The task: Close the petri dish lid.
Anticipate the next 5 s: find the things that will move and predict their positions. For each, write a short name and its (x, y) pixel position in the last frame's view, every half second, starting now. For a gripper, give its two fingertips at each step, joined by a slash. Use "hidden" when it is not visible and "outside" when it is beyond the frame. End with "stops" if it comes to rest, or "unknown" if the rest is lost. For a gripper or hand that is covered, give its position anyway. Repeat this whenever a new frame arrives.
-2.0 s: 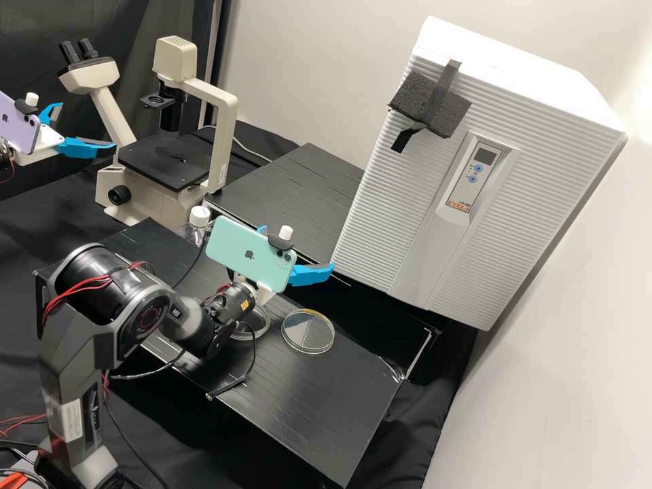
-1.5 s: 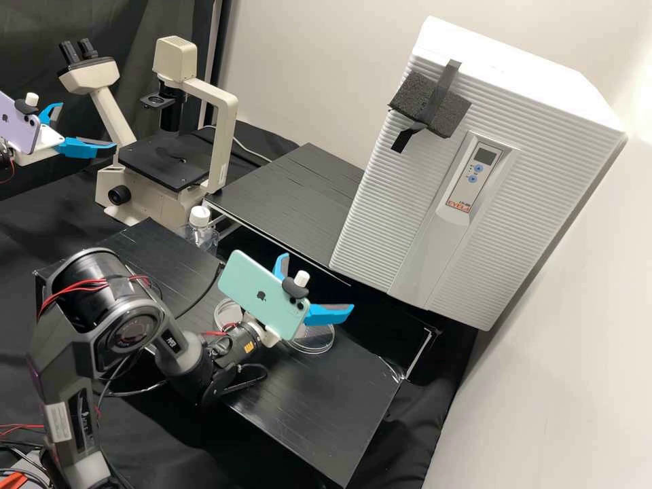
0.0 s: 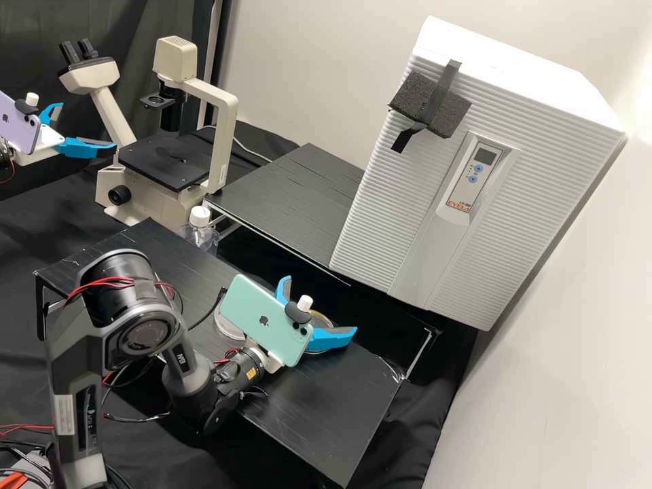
robot's right gripper: (350, 331)/(293, 286) (350, 329)/(291, 285) (345, 340)/(287, 296) (342, 348)/(284, 303) (335, 343)/(274, 301) (332, 342)/(270, 300) (331, 344)/(269, 299) (353, 374)/(297, 319) (351, 376)/(295, 321) (340, 372)/(282, 321) (333, 362)/(272, 315)

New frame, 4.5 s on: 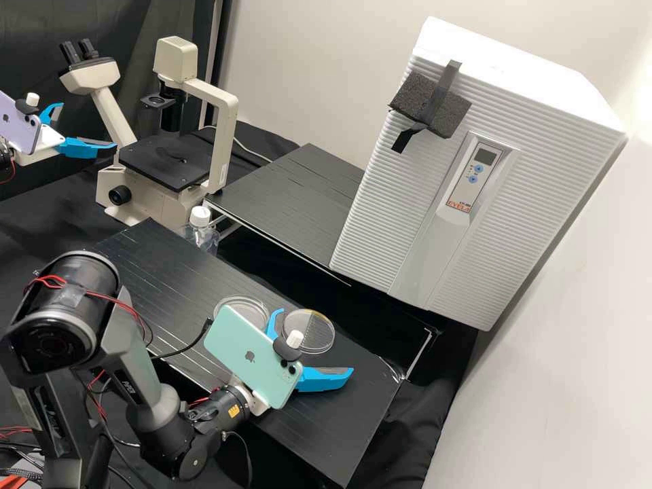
clear petri dish lid: (308, 331) (308, 331) (308, 330) (307, 329) (305, 325) (304, 322) (301, 325) (299, 329) (284, 319) (260, 302) (245, 302)
clear petri dish base: (241, 318) (233, 314) (224, 309) (218, 307) stops
robot's right gripper: (340, 372)/(282, 321) (333, 362)/(272, 315) (325, 348)/(262, 306) (322, 333)/(281, 308) (322, 332)/(282, 307) (325, 334)/(284, 309) (325, 335)/(284, 310) (323, 342)/(284, 313) (308, 332)/(267, 302) (283, 310)/(237, 290) (263, 305)/(215, 292)

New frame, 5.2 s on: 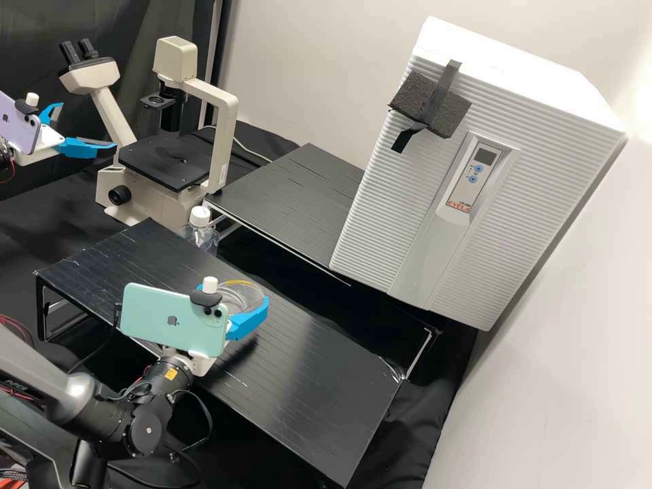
clear petri dish lid: (239, 302) (238, 298) (236, 299) (234, 298) (231, 296) (232, 300) (223, 302) stops
robot's right gripper: (263, 307)/(215, 294) (261, 314)/(213, 298) (259, 316)/(212, 302) (253, 303)/(204, 291) (257, 305)/(209, 292) (269, 309)/(194, 291) (263, 301)/(187, 288) (268, 301)/(192, 285) (271, 271)/(192, 244) (244, 290)/(164, 283) (252, 305)/(173, 295)

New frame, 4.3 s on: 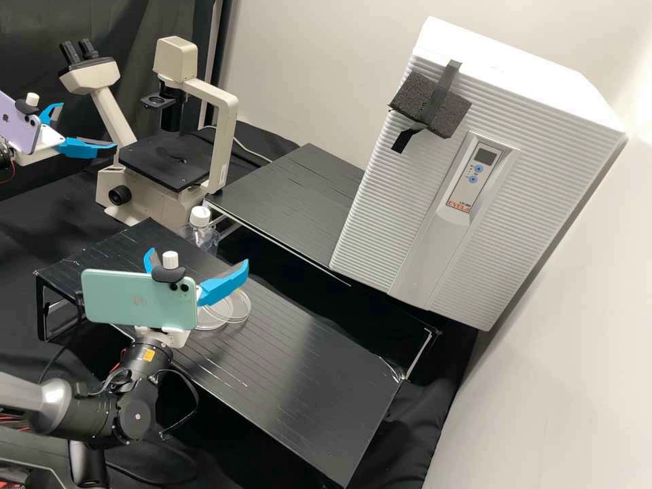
clear petri dish lid: (224, 302) (224, 302) (224, 302) (224, 302) (222, 298) (218, 296) (221, 300) (227, 301) (234, 302) stops
clear petri dish base: (207, 309) (207, 309) (207, 309) (207, 307) (208, 307) (211, 307) (215, 307) (224, 307) (231, 307) stops
robot's right gripper: (243, 269)/(161, 257) (250, 297)/(172, 288) (254, 316)/(176, 305) (242, 318)/(192, 308) (240, 318)/(190, 308) (252, 320)/(174, 305) (263, 317)/(186, 299) (266, 317)/(189, 297) (282, 324)/(208, 298) (280, 316)/(206, 293) (283, 317)/(209, 291)

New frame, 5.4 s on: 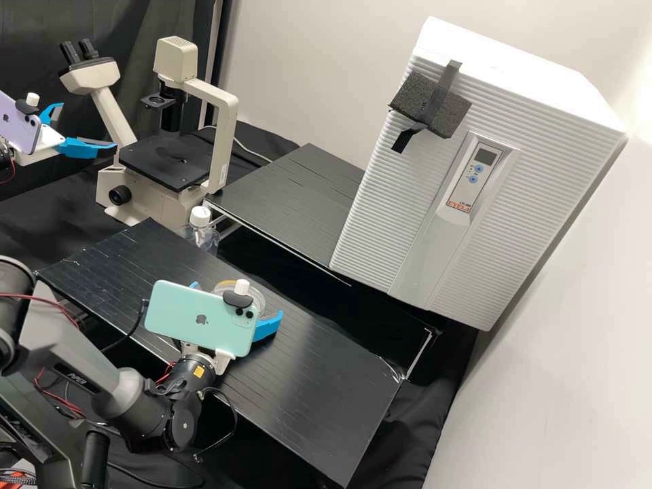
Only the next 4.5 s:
robot's right gripper: (281, 316)/(207, 291) (268, 309)/(220, 292) (268, 309)/(220, 293) (268, 309)/(220, 293) (284, 317)/(211, 291) (295, 311)/(224, 277) (306, 315)/(237, 275) (311, 337)/(245, 296) (312, 339)/(245, 298) (301, 330)/(232, 295)

